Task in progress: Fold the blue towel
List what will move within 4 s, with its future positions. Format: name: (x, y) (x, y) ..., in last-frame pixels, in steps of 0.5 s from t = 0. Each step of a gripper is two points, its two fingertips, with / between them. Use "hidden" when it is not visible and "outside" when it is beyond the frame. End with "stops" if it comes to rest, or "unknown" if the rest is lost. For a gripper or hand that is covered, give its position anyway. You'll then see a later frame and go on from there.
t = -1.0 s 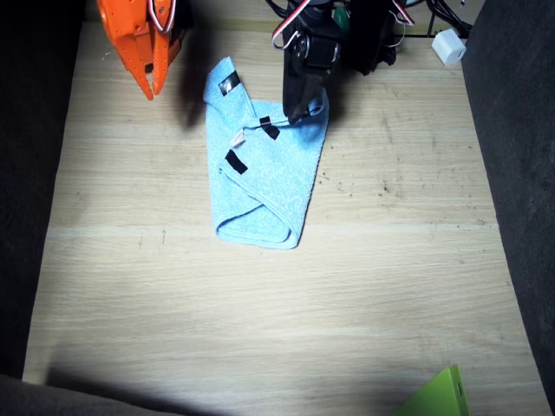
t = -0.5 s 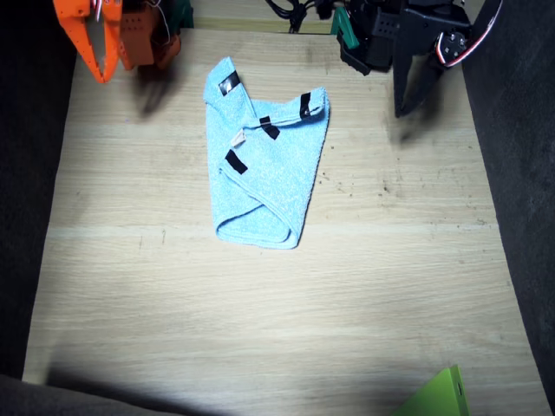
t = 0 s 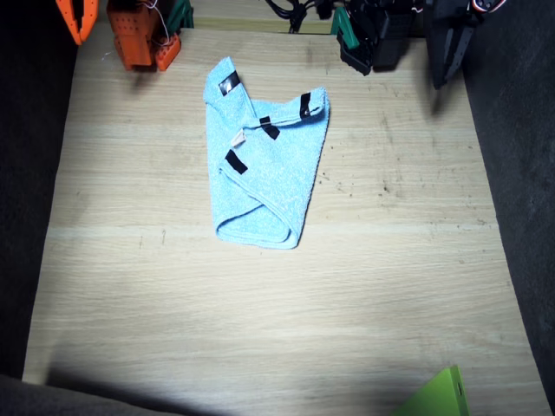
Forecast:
left gripper: (78, 44)/(82, 42) (71, 60)/(83, 60) (78, 100)/(84, 99) (77, 104)/(81, 105) (82, 105)/(85, 106) (88, 109)/(92, 108) (89, 109)/(93, 108) (86, 108)/(89, 106) (84, 107)/(88, 106)
right gripper: (435, 88)/(440, 86) (437, 74)/(441, 71) (428, 93)/(432, 90) (433, 95)/(436, 93) (421, 98)/(425, 96) (404, 104)/(408, 102) (400, 106)/(405, 104) (406, 105)/(410, 103) (409, 105)/(414, 102)

